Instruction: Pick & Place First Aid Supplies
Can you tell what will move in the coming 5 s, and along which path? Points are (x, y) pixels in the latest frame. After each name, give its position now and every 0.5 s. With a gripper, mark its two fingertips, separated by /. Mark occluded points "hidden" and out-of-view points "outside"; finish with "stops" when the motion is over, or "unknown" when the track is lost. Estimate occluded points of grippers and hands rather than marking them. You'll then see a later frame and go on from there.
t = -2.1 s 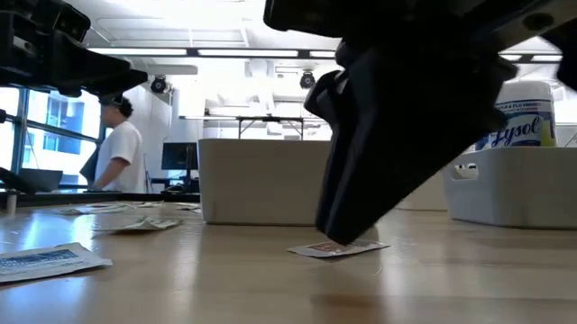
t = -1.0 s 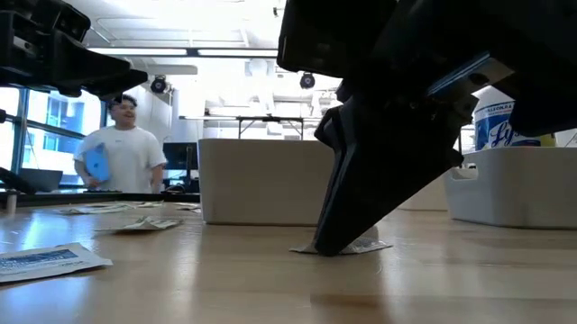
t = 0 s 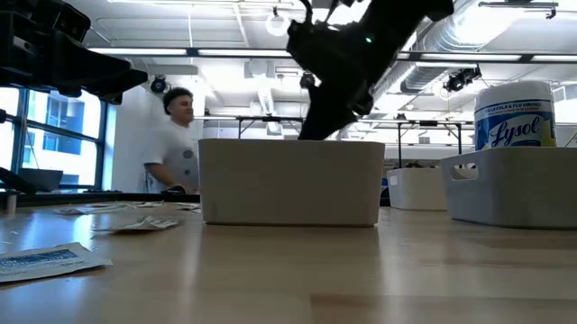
robot's right gripper: (300, 150)/(301, 151) (310, 60)/(311, 67) outside outside outside outside outside outside outside outside outside

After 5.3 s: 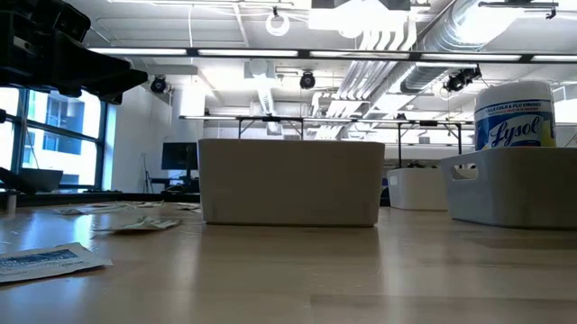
white first aid packet: hidden hidden hidden hidden (550, 203) (488, 191) (410, 164) (385, 157) (385, 143) hidden hidden
robot's right gripper: outside outside outside outside (569, 181)/(569, 181) (475, 154)/(475, 154) (405, 146)/(405, 146) (393, 153)/(393, 153) (379, 124)/(379, 124) (418, 154)/(418, 154) (423, 174)/(424, 174)

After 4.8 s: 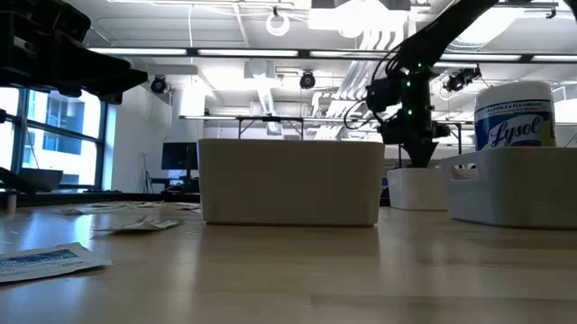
robot's right gripper: (423, 174)/(423, 174) (424, 173)/(427, 171) (394, 128)/(398, 128) (407, 90)/(412, 96) outside outside outside outside outside outside outside

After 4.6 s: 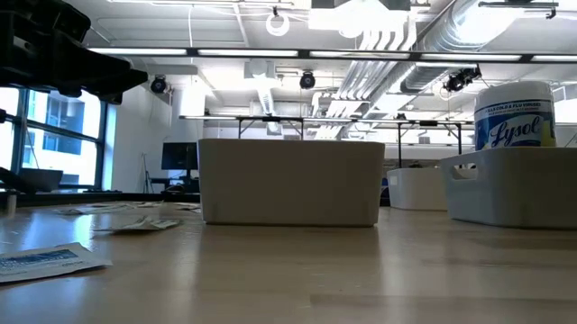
white first aid packet: hidden hidden hidden (398, 50) (379, 77) (342, 70) (292, 96) hidden hidden hidden hidden
robot's left gripper: (145, 81)/(129, 73) (145, 81)/(129, 73) (145, 81)/(129, 73) (145, 81)/(129, 73) (151, 84)/(141, 71) stops
robot's right gripper: outside outside (424, 60)/(424, 60) (411, 44)/(411, 44) (365, 89)/(365, 89) (353, 65)/(353, 65) (281, 97)/(281, 97) (312, 155)/(312, 155) (322, 162)/(321, 161) (344, 63)/(343, 71) outside

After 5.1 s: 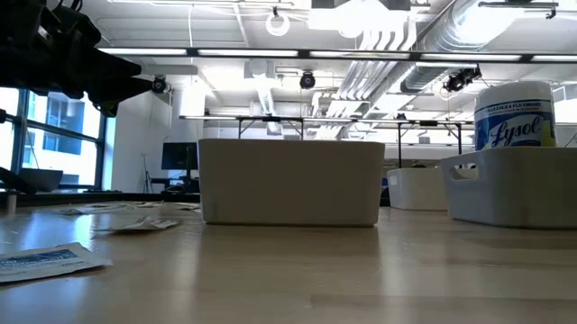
white first aid packet: hidden hidden hidden hidden hidden (570, 74) (464, 86) (383, 110) (393, 126) (410, 166) hidden
robot's right gripper: outside outside outside outside outside outside (402, 60)/(402, 60) (375, 107)/(375, 107) (389, 123)/(389, 123) (410, 163)/(410, 163) (414, 172)/(414, 171)

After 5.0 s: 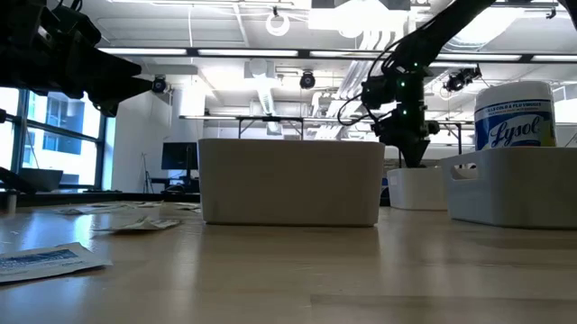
white first aid packet: hidden hidden hidden hidden hidden hidden hidden hidden hidden (464, 105) (257, 91)
robot's right gripper: (414, 172)/(414, 171) (417, 146)/(422, 142) (390, 75)/(394, 82) outside outside outside outside outside outside (364, 65)/(364, 65) (267, 120)/(267, 120)

